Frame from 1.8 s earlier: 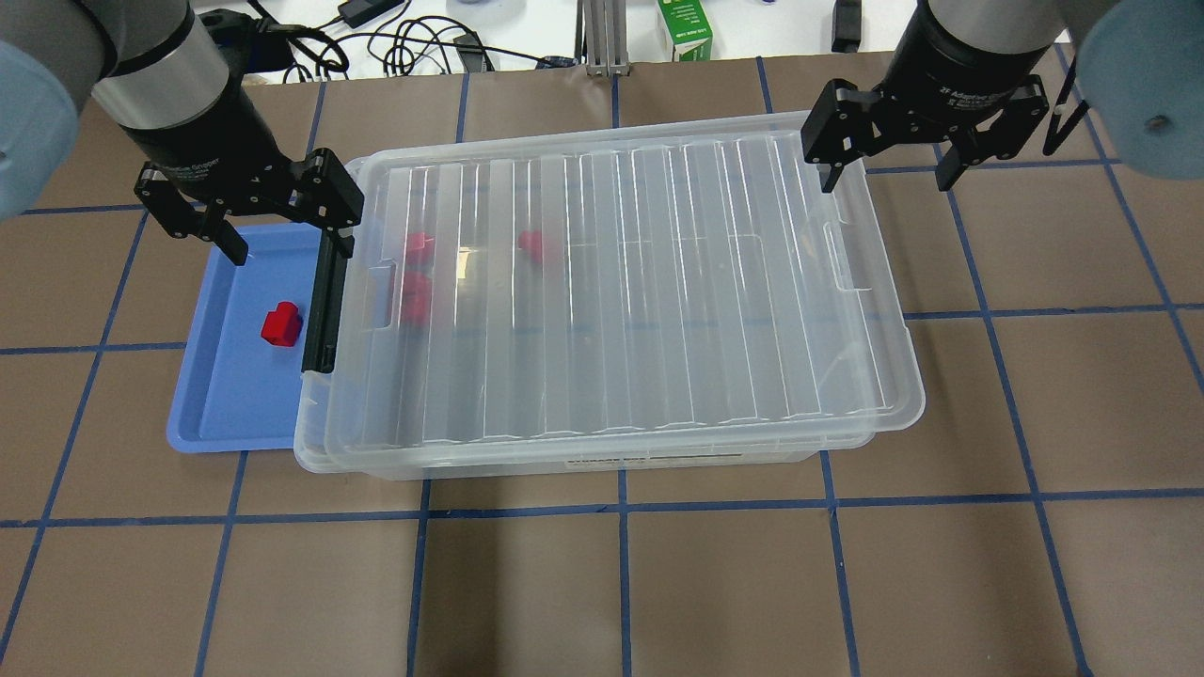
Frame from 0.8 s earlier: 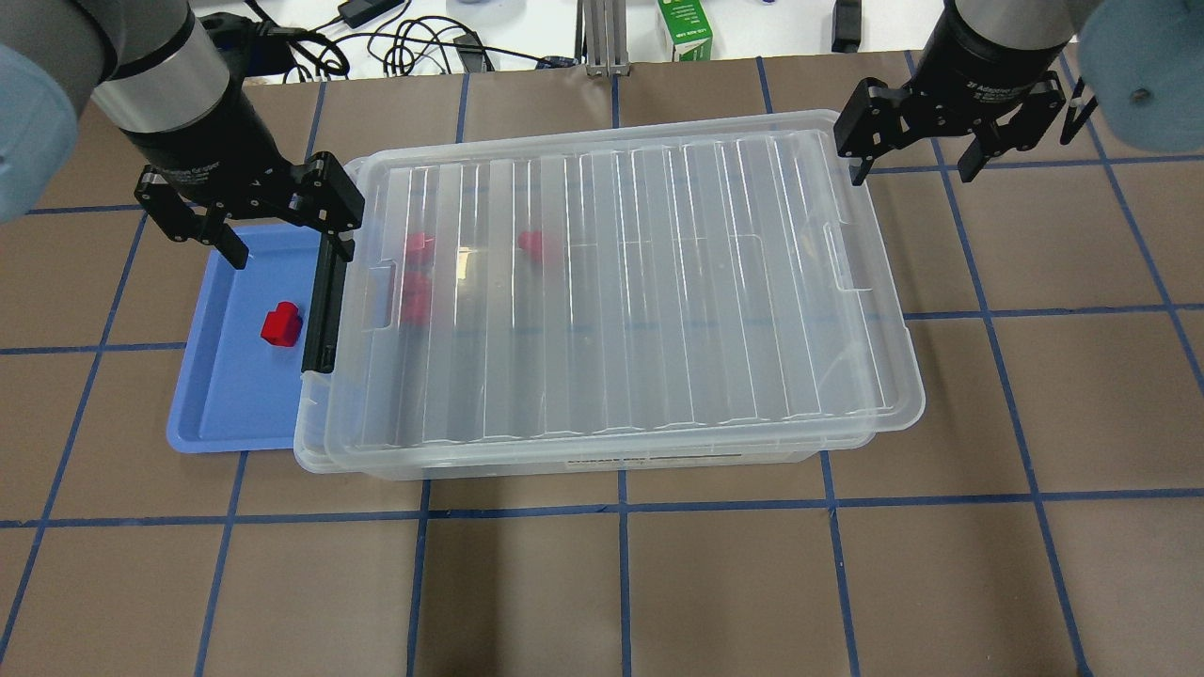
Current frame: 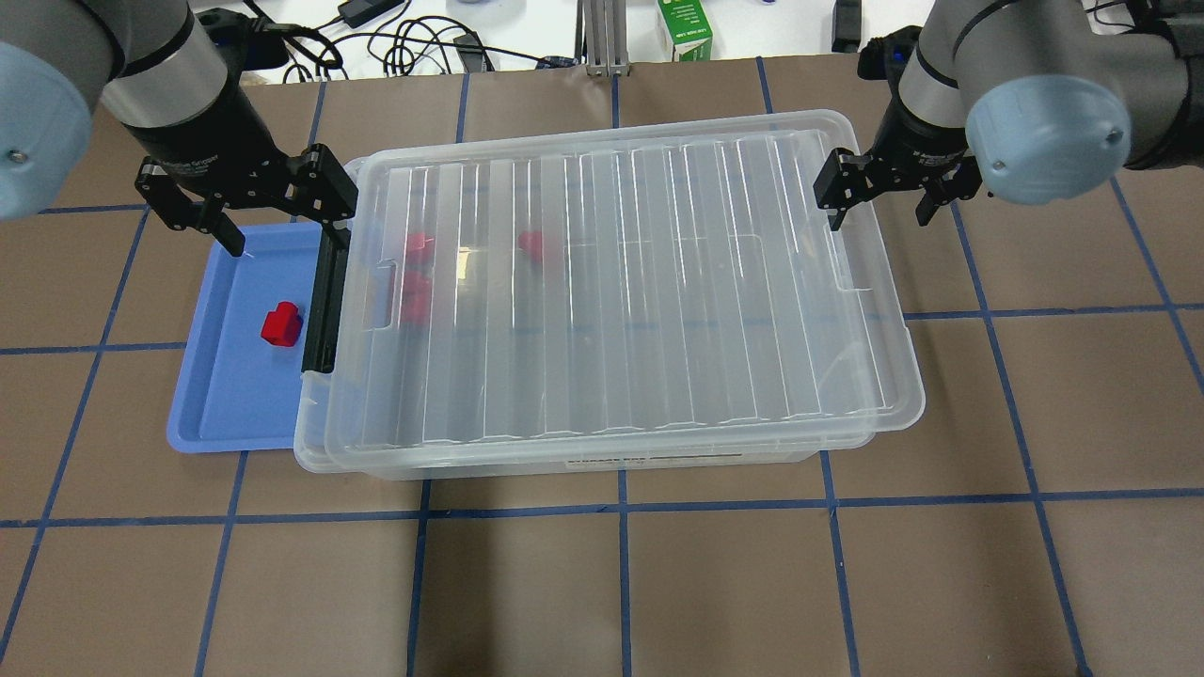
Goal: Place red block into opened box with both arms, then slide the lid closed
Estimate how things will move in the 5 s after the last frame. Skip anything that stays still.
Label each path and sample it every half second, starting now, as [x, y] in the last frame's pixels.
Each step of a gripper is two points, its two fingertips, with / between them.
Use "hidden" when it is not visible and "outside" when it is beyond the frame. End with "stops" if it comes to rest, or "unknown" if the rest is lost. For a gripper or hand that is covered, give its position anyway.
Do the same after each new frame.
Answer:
clear plastic lid: [613, 293] [616, 293] [620, 293] [638, 292] [661, 292] [684, 290] [711, 288] [740, 287] [769, 287] [792, 288] [797, 288]
red block: [280, 323] [280, 323] [280, 323] [280, 323] [280, 323] [280, 323] [280, 323] [280, 323] [276, 324] [268, 321] [239, 260]
robot's left gripper: [246, 249]/[340, 242] [181, 231]/[277, 215] [179, 237]/[270, 225] [153, 245]/[236, 236] [191, 261]/[263, 259] [222, 284]/[285, 286] [242, 306]/[301, 308] [245, 322]/[302, 323] [254, 329]/[302, 330] [267, 330]/[290, 330] [235, 276]/[259, 277]
robot's right gripper: [837, 222]/[918, 218] [849, 238]/[928, 232] [870, 237]/[950, 230] [888, 235]/[968, 227] [906, 234]/[986, 224] [929, 232]/[1009, 221] [956, 229]/[1037, 218] [993, 227]/[1075, 216] [1020, 230]/[1103, 219] [1050, 235]/[1134, 224] [1055, 235]/[1138, 224]

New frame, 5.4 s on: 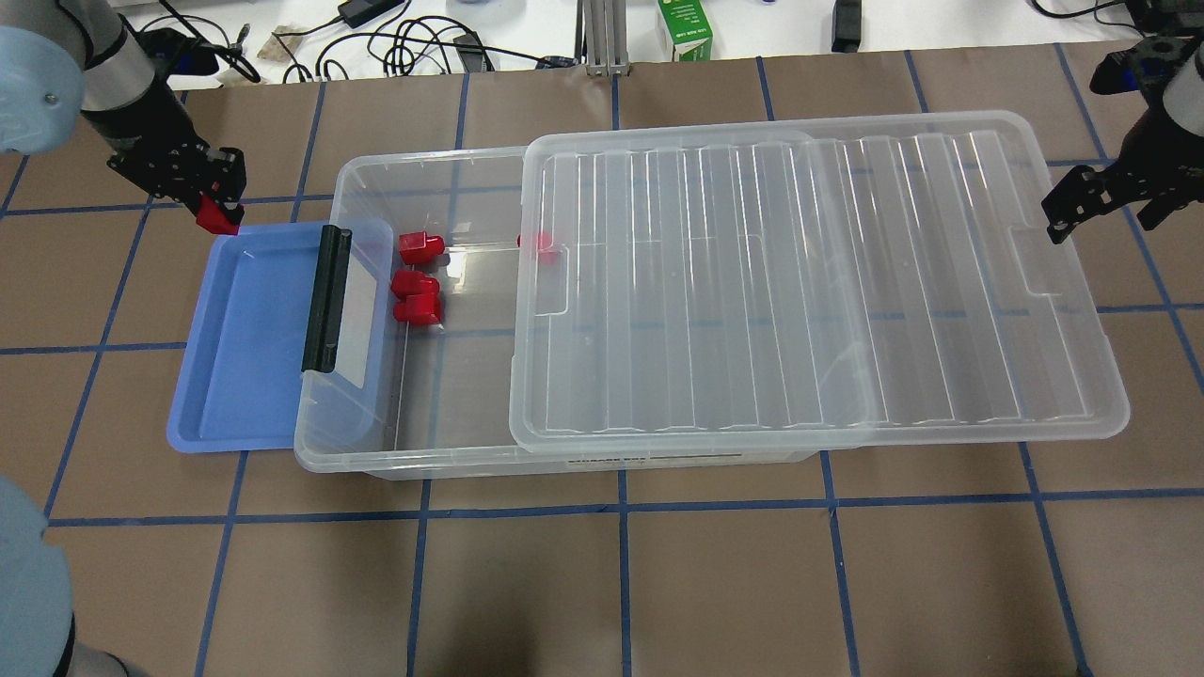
red block: [216, 213] [285, 200] [381, 237] [416, 285] [433, 305] [444, 316] [449, 321] [452, 325] [457, 331] stops
robot's left gripper: [212, 223]/[239, 224] [304, 205]/[334, 205] [386, 257]/[414, 256] [411, 296]/[437, 294] [430, 313]/[455, 311] [439, 325]/[463, 323] [444, 330]/[467, 328] [450, 336]/[474, 333] [451, 338]/[474, 336] [435, 333]/[485, 328] [411, 305]/[475, 298]
robot's right gripper: [1058, 235]/[1142, 224] [1069, 218]/[1159, 206] [1113, 192]/outside [1064, 181]/[1174, 170] [926, 176]/[1034, 179] [873, 188]/[978, 194] stops

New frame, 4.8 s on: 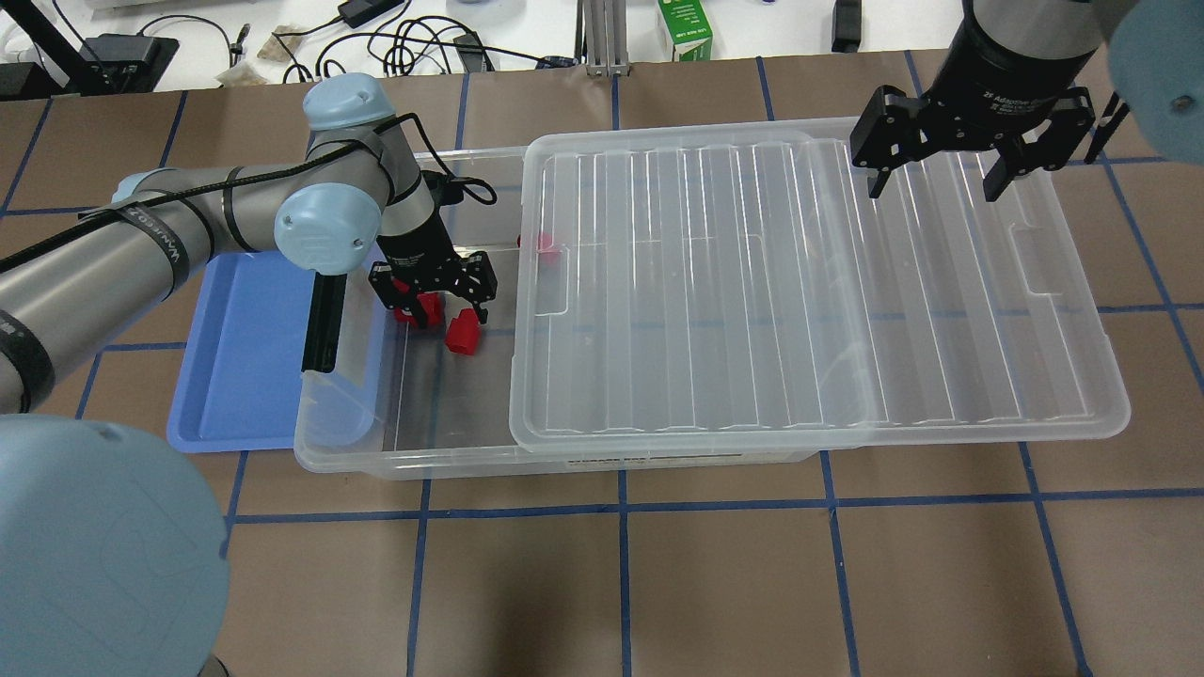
clear plastic lid: [800, 288] [800, 288] [800, 288] [800, 288] [800, 288] [800, 288] [793, 287] [778, 286] [725, 287] [659, 290] [625, 293]
robot's left gripper: [423, 318]/[480, 312] [390, 282]/[459, 274] [324, 226]/[406, 221] [261, 208]/[358, 205] [259, 260]/[358, 256] [263, 279]/[359, 275] stops
robot's right gripper: [877, 188]/[983, 192] [877, 189]/[982, 193] [877, 191]/[982, 195] [920, 187]/[1026, 184] [1136, 213]/outside [1121, 262]/outside [1089, 275]/[1173, 272] [1045, 266]/[1126, 264] [986, 260]/[1066, 256] [934, 259]/[1015, 257] [897, 257]/[977, 256]

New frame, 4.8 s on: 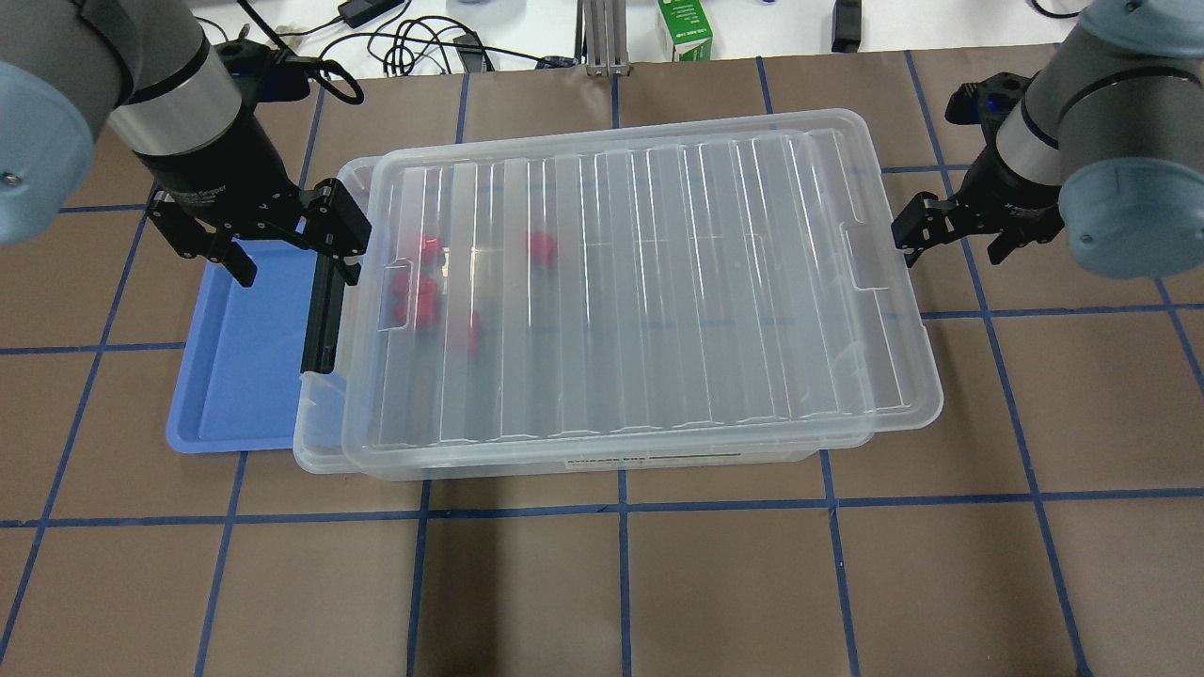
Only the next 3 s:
robot's right gripper: [910, 258]/[990, 256] [887, 256]/[967, 254] [893, 247]/[973, 243] [941, 203]/[1037, 196] [938, 188]/[1047, 184] [860, 197]/[967, 195] [856, 198]/[963, 195]

